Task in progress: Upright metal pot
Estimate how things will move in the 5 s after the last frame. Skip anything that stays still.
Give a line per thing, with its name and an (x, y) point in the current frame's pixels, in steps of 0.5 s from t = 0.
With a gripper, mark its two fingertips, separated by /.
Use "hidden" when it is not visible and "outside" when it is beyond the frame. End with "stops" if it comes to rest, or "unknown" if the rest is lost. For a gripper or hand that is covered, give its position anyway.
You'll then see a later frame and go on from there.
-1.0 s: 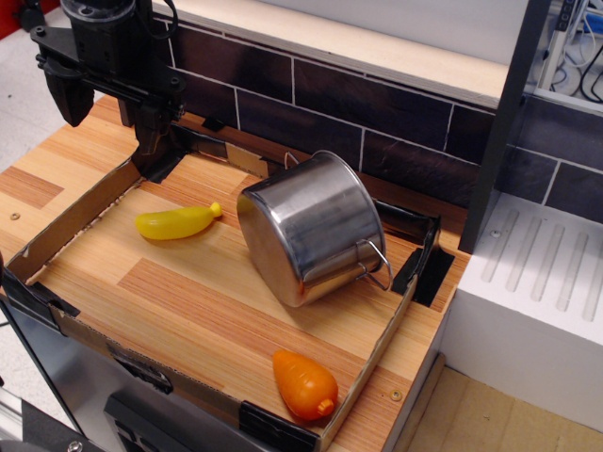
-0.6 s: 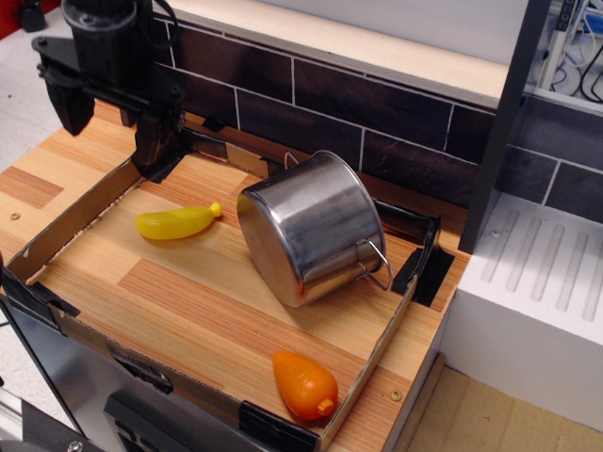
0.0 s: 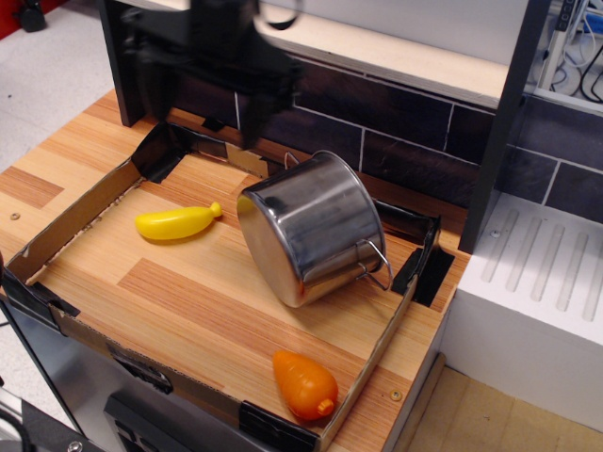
metal pot: (312, 228) (312, 228) (312, 228) (311, 227) (308, 225) (307, 227) (303, 233) (302, 226) (298, 224) (283, 230) (279, 227)
black robot gripper: (159, 121)/(249, 148) (285, 146)/(363, 178) (342, 172)/(405, 213) (334, 171)/(383, 213) (312, 167)/(358, 207) (289, 162)/(330, 197) (281, 169)/(300, 186) (269, 168)/(283, 178) (261, 163)/(274, 171) (232, 187)/(246, 189) (213, 179)/(253, 199)

